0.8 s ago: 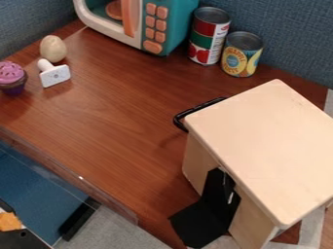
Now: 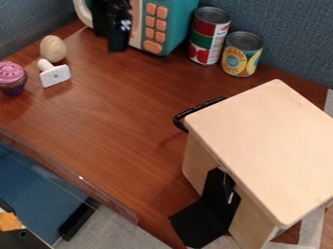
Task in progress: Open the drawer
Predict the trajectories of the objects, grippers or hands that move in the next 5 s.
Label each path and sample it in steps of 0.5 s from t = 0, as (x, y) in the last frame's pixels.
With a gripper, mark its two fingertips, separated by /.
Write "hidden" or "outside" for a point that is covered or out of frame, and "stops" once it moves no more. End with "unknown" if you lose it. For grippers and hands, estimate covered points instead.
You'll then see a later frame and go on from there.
wooden drawer with red front: (237, 149) (237, 149) (237, 149) (237, 149) (237, 149) (237, 148) (228, 138) (213, 119) (203, 108) (201, 105) (199, 103)
black robot gripper: (100, 35)/(118, 51) (127, 52)/(146, 70) (155, 69)/(175, 88) (182, 86)/(204, 107) (186, 107)/(208, 126) (185, 119)/(202, 133) (177, 114)/(190, 123) (163, 96)/(176, 106) (156, 84)/(168, 94) (153, 81)/(165, 91) (153, 79)/(165, 89)

